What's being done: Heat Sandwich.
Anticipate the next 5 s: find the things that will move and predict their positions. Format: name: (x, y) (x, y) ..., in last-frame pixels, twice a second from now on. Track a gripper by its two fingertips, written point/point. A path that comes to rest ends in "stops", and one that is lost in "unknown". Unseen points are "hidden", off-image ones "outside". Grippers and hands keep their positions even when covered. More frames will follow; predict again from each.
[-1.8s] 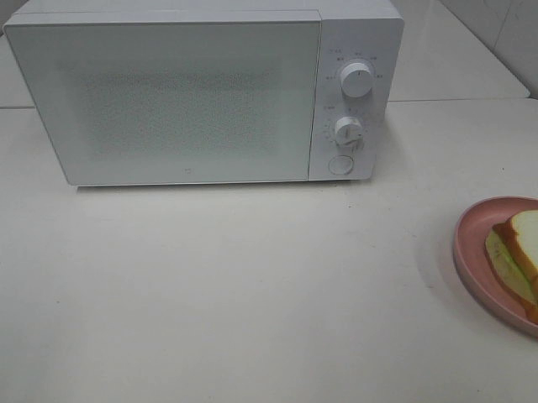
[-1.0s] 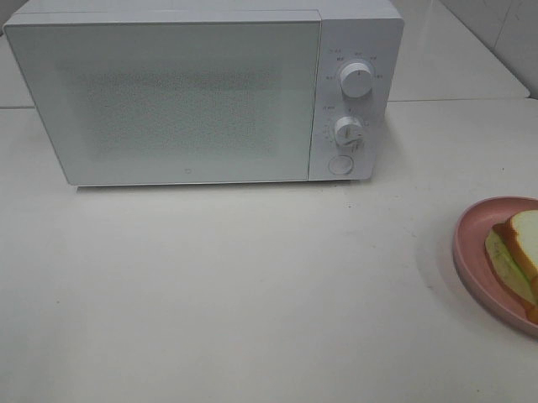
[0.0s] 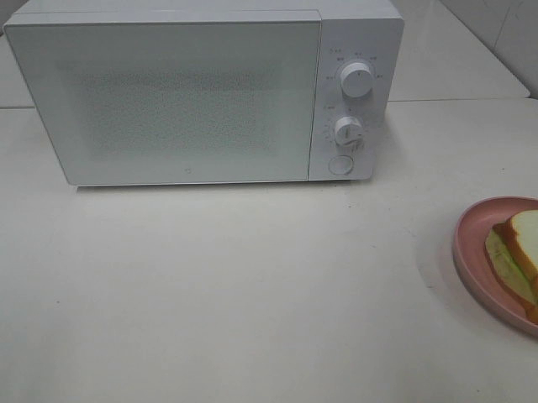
black robot gripper: outside outside outside outside outside (378, 154)/(437, 155) (364, 161)/(425, 163) (356, 160)/(409, 178) (371, 146)/(393, 193) (376, 157)/(378, 193) (373, 175)/(376, 184)

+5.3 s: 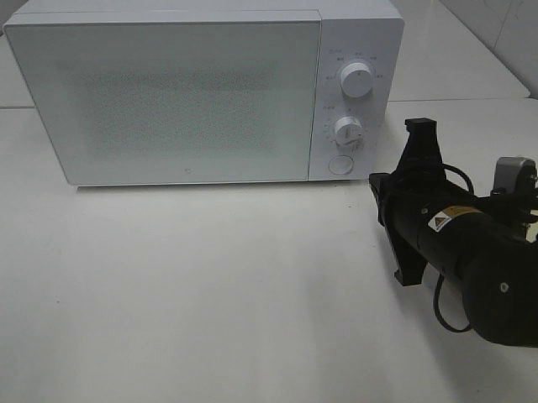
white microwave door: (175, 102) (175, 102) (175, 102) (175, 102) (175, 103) (175, 104) (153, 139) (107, 179) (80, 193) stops
black robot gripper: (372, 175)/(374, 182) (350, 175)/(351, 181) (340, 170)/(340, 175) (340, 162)/(341, 168) (340, 162)/(341, 167) (339, 161)/(340, 167) (339, 161)/(340, 166) (338, 161)/(339, 166) (337, 160)/(337, 166) (334, 165)/(335, 171) (332, 177)/(335, 182)

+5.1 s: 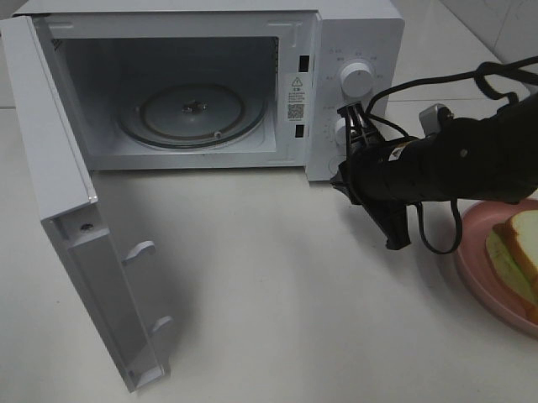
black robot gripper: (331, 180)/(335, 185) (346, 223)/(353, 227) (370, 257)/(401, 252) (387, 267)/(453, 253) (414, 266)/(490, 250) (442, 264)/(526, 248) (435, 276)/(515, 260) (429, 290)/(504, 274) (436, 294)/(492, 280) (450, 291)/(478, 281) (462, 289)/(472, 281)

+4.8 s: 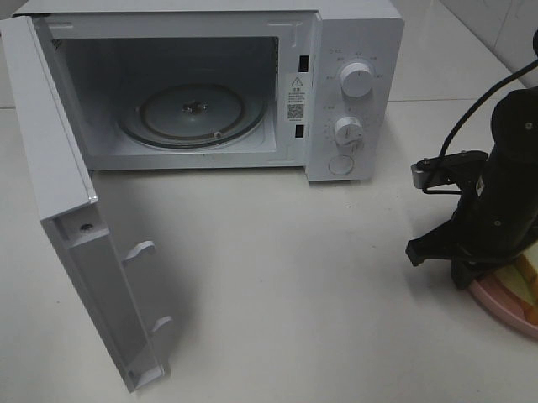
pink plate: (534, 267) (535, 266) (536, 253) (536, 232) (532, 233) (512, 236) (472, 229) (432, 222) (381, 214) (330, 205) (304, 207)
sandwich: (536, 260) (536, 259) (536, 243) (536, 222) (535, 223) (519, 225) (478, 216) (437, 207) (386, 199) (334, 190) (308, 192)
black robot gripper: (461, 288)/(470, 280) (465, 290)/(474, 282) (473, 284)/(482, 275) (485, 274)/(493, 266) (477, 281)/(486, 272) (460, 288)/(468, 279) (442, 286)/(448, 275) (423, 284)/(427, 271) (396, 272)/(400, 260) (370, 261)/(372, 248) (356, 259)/(358, 246)

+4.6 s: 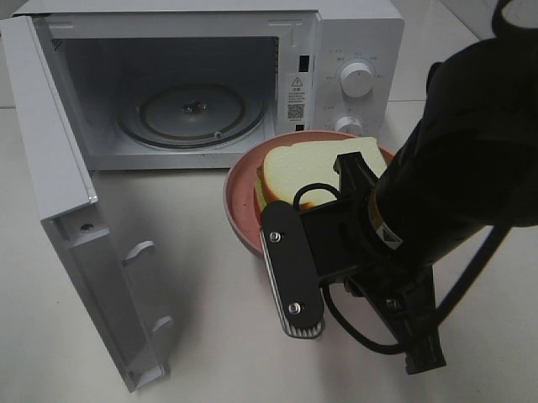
pink plate: (319, 203) (301, 208) (283, 206) (267, 197) (244, 184) (219, 168) (204, 160) (193, 151) (185, 141) (176, 119) (173, 101)
sandwich: (324, 188) (304, 193) (284, 190) (266, 182) (243, 170) (219, 155) (207, 149) (197, 140) (187, 128) (180, 108) (177, 90)
black robot gripper: (365, 259)/(367, 246) (354, 259)/(356, 246) (344, 249)/(346, 237) (332, 236)/(334, 224) (307, 220)/(309, 209) (277, 201)/(279, 190) (259, 191)/(260, 181) (246, 181)/(247, 170) (232, 170)/(234, 161) (214, 154)/(215, 145) (204, 140)/(206, 130)

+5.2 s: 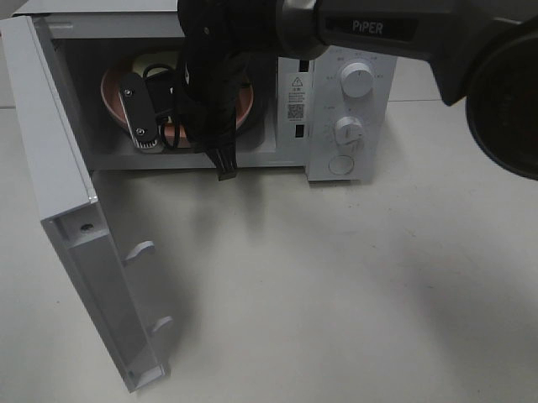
pink plate: (177, 97) (185, 106) (185, 113) stops
sandwich: (181, 86) (187, 94) (189, 104) stops
black robot gripper: (205, 137)/(207, 128) (212, 143)/(214, 133) (206, 152)/(209, 134) (204, 157)/(209, 128) (222, 169)/(225, 135) (248, 184)/(250, 146) (286, 205)/(290, 164) (325, 221)/(336, 180) (367, 230)/(392, 192) outside outside

